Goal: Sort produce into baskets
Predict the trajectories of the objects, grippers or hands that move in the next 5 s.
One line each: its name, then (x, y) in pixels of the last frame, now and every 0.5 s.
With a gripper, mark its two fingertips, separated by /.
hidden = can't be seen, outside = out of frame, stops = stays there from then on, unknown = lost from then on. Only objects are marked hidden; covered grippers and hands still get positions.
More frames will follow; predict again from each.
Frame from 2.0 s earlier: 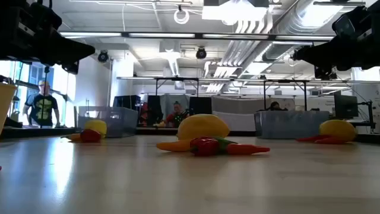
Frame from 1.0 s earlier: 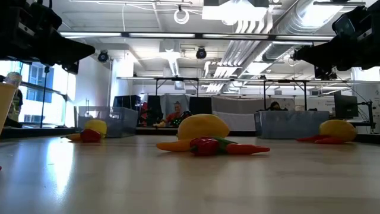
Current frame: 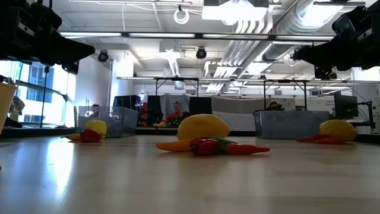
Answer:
orange-yellow mango: (203, 128) (203, 128) (203, 128) (203, 128) (204, 128) (197, 129) (197, 129) (169, 59) (107, 81) (99, 101) (102, 123)
robot's left gripper: (94, 51)/(94, 51) (93, 32)/(93, 32) (125, 20)/(123, 11) (189, 58)/(186, 39) (207, 111)/(206, 112) (205, 125)/(203, 127) (202, 130)/(201, 132) (171, 58)/(174, 59) (100, 85)/(109, 88) (101, 86)/(110, 89) (106, 85)/(117, 87)

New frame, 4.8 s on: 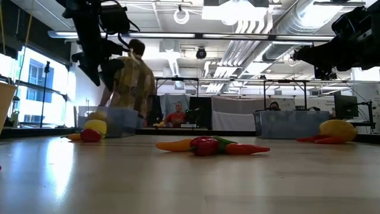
orange-yellow mango: (98, 120) (109, 127) stops
yellow lemon: hidden hidden hidden hidden hidden hidden hidden hidden hidden (122, 87) (112, 95)
robot's left gripper: (100, 85)/(111, 90) (129, 68)/(138, 57) (99, 16)/outside (3, 17)/outside outside outside outside outside (122, 25)/(128, 24) (119, 87)/(126, 88) (110, 92)/(119, 94)

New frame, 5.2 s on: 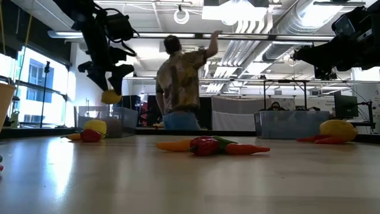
robot's left gripper: (108, 92)/(119, 94) (115, 91)/(128, 90) (108, 81)/(123, 79) (144, 52)/(152, 37) (143, 10)/outside outside outside outside outside outside outside
robot's right gripper: (296, 57)/(296, 57) (296, 57)/(296, 57) (296, 57)/(296, 57) (296, 57)/(296, 57) outside (256, 38)/(258, 41) (310, 101)/(328, 96) (325, 119)/(344, 112) (328, 120)/(340, 115) (331, 123)/(337, 119) (344, 132)/(350, 127)

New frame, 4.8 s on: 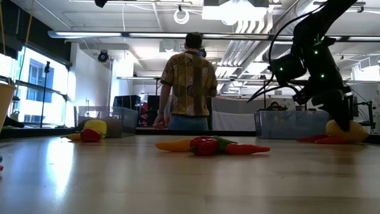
orange-yellow mango: (347, 131) (337, 125) (307, 110) (204, 69) (137, 69) (109, 79) (109, 93) (112, 126) stops
robot's right gripper: (347, 131)/(351, 126) (341, 136)/(351, 130) (304, 104)/(313, 106) (189, 65)/(196, 78) (130, 60)/(136, 73) (102, 68)/(110, 81) (106, 75)/(117, 89) (123, 46)/(125, 71) (176, 54)/(178, 76) (231, 29)/(245, 63) outside

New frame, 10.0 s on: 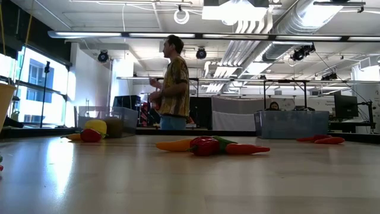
yellow lemon: hidden hidden (220, 46) (141, 72) (127, 78) (112, 84) hidden hidden hidden hidden hidden
robot's left gripper: outside outside outside outside outside outside outside outside (140, 13)/outside (77, 100)/(99, 100) (90, 112)/(110, 110)
robot's right gripper: outside outside (203, 56)/(208, 71) (136, 67)/(140, 79) (111, 77)/(116, 86) (108, 77)/(116, 90) (127, 65)/(134, 83) (158, 67)/(168, 81) (240, 50)/(249, 73) (256, 47)/(266, 72) (252, 55)/(262, 79)

